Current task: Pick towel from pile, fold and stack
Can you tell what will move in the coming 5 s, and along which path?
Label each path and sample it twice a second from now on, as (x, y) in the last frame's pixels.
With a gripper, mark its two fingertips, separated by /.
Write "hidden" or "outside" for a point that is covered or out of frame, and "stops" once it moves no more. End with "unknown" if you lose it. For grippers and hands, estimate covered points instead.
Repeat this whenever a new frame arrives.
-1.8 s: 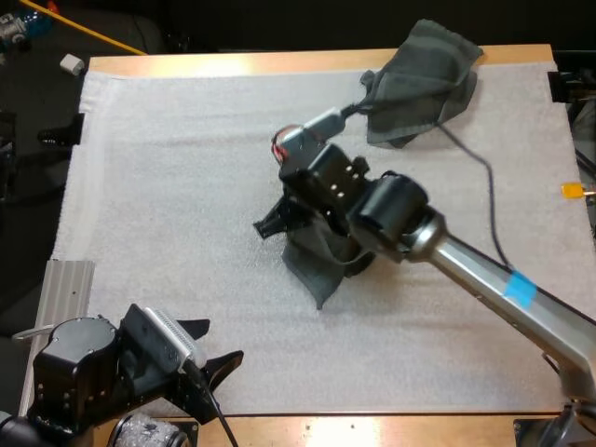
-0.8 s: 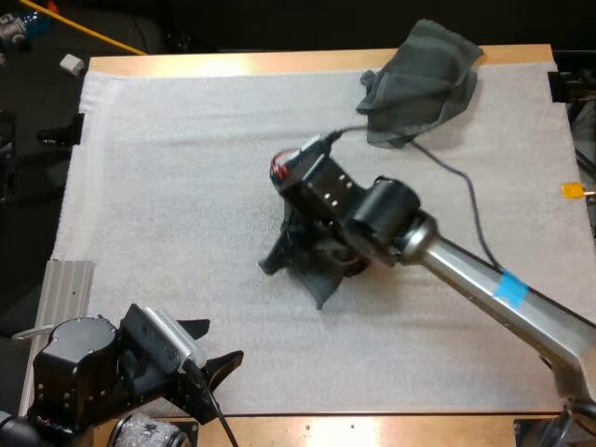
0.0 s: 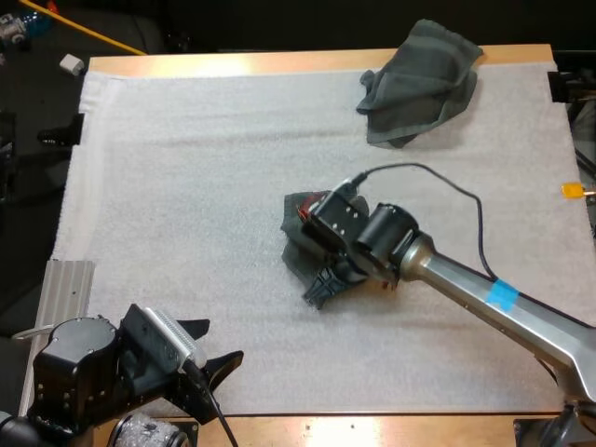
dark grey towel: (325, 243) (325, 243) (326, 243) (327, 241) (316, 243) (267, 266) (264, 285) stops
right gripper: (308, 301)/(318, 273) (302, 309)/(313, 283) (294, 310)/(301, 301) (291, 297)/(297, 291) (287, 273)/(292, 268) (277, 233)/(284, 221) (292, 256)/(314, 217) (310, 301)/(326, 268) (308, 322)/(319, 295) (292, 326)/(300, 306) (289, 322)/(292, 316)

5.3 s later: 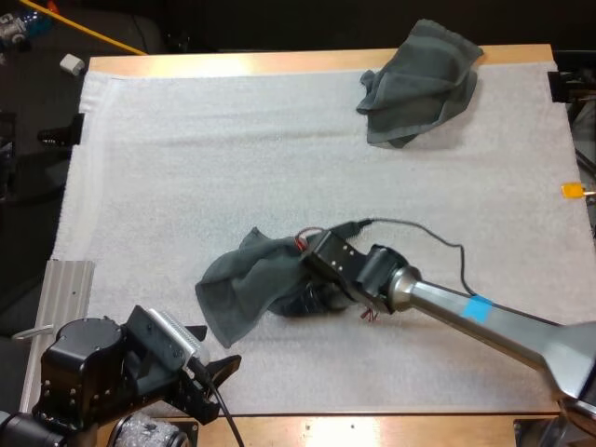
dark grey towel: (267, 283) (238, 272) (284, 301) (292, 305) (312, 312) (315, 313) (315, 313) (315, 313) (318, 309) (323, 303) (332, 297)
left gripper: (207, 327)/(240, 357) (207, 326)/(240, 356) (202, 318)/(237, 348) (201, 316)/(237, 345) (223, 320)/(245, 335) (254, 304)/(269, 330) (267, 313)/(280, 333) (280, 321)/(292, 337) (284, 321)/(293, 333) (282, 315)/(287, 323) (280, 303)/(281, 309)
right gripper: (277, 310)/(280, 305) (276, 278)/(278, 273) (345, 327)/(346, 321) (352, 320)/(352, 315) (371, 328)/(370, 322) (372, 330)/(371, 324) (372, 330)/(371, 323) (371, 329)/(370, 322) (372, 323)/(371, 317) (374, 315)/(374, 308) (383, 309)/(383, 302)

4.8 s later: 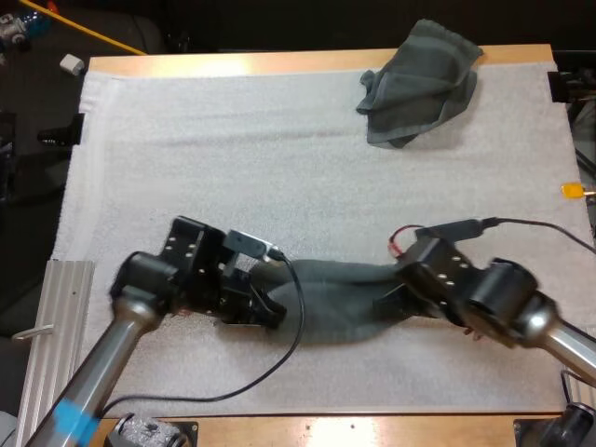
dark grey towel: (326, 300) (341, 294) (335, 300) (325, 305) (318, 295) (312, 284) stops
left gripper: (281, 311)/(283, 317) (277, 292)/(278, 298) (272, 292)/(275, 299) (269, 291)/(274, 298) (275, 262)/(278, 268) (280, 232)/(282, 237) (277, 198)/(280, 214) (268, 197)/(269, 216) (255, 237)/(255, 257) (242, 277)/(240, 299) (242, 281)/(241, 302)
right gripper: (375, 309)/(375, 303) (395, 308)/(395, 300) (387, 306)/(387, 299) (376, 296)/(376, 289) (376, 249)/(377, 242) (376, 201)/(378, 195) (381, 197)/(369, 179) (385, 202)/(377, 184) (367, 244)/(366, 231) (350, 287)/(354, 278) (320, 279)/(321, 271)

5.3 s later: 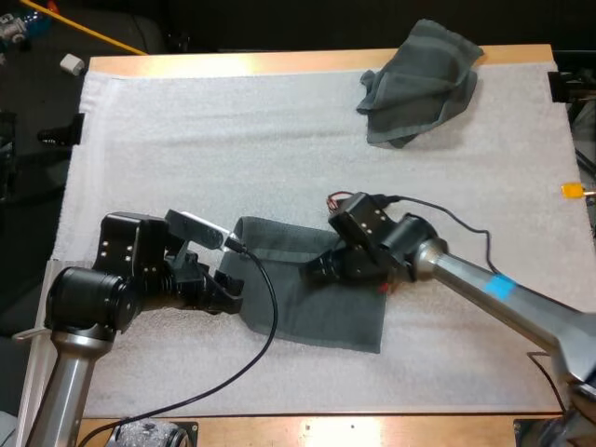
dark grey towel: (311, 283) (311, 283) (311, 283) (311, 283) (311, 283) (311, 283) (311, 283) (310, 276) (309, 264) stops
right gripper: (302, 274)/(302, 267) (284, 260)/(284, 253) (288, 223)/(288, 216) (296, 199)/(296, 192) (303, 226)/(303, 219) (299, 268)/(299, 262) (304, 279)/(303, 272) (299, 231)/(300, 225) (292, 170)/(293, 163) (304, 174)/(304, 167) (339, 233)/(339, 226)

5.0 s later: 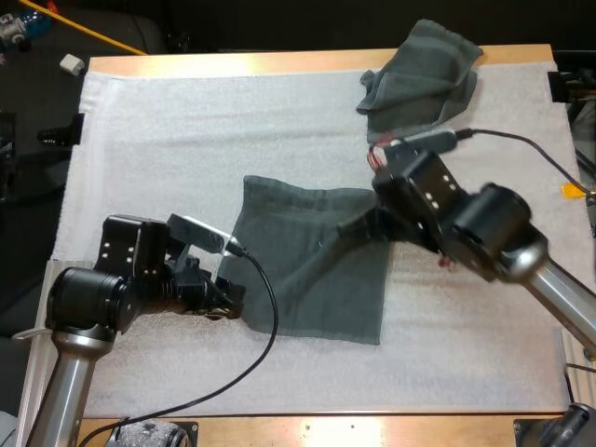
dark grey towel: (308, 261) (308, 261) (308, 261) (308, 261) (308, 261) (308, 261) (309, 261) (316, 266) (324, 271) stops
left gripper: (245, 289)/(241, 309) (239, 299)/(236, 322) (233, 318)/(227, 347) (237, 323)/(230, 350) (238, 326)/(231, 352) (238, 327)/(231, 352) (239, 325)/(231, 350) (242, 318)/(234, 344) (248, 310)/(241, 336) (252, 305)/(251, 326) (257, 300)/(262, 316)
right gripper: (339, 233)/(339, 226) (377, 304)/(401, 273) (396, 358)/(408, 339) (396, 376)/(392, 356) (380, 358)/(376, 338) (365, 339)/(365, 321) (363, 336)/(361, 322) (370, 340)/(370, 332) (378, 349)/(378, 341) stops

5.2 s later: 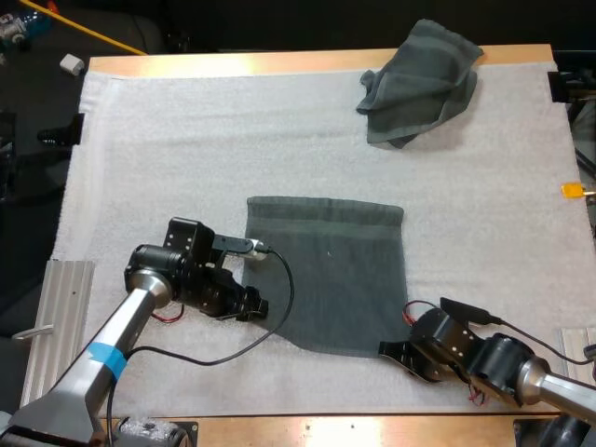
dark grey towel: (327, 275) (327, 275) (328, 279) (330, 285) (333, 292) (326, 279) (324, 274) stops
left gripper: (259, 298)/(266, 312) (267, 302)/(269, 311) (267, 312)/(265, 319) (272, 318)/(269, 325) (282, 318)/(280, 325) (270, 282)/(270, 289) (266, 262)/(271, 271) (264, 252)/(271, 265) (260, 266)/(260, 279) (255, 281)/(249, 293) (252, 290)/(242, 302)
right gripper: (380, 351)/(380, 344) (380, 351)/(380, 344) (379, 350)/(379, 343) (379, 340)/(379, 333) (380, 325)/(380, 318) (388, 289)/(388, 281) (386, 274)/(385, 259) (386, 268)/(382, 247) (396, 279)/(392, 260) (406, 289)/(403, 273) (413, 295)/(409, 280)

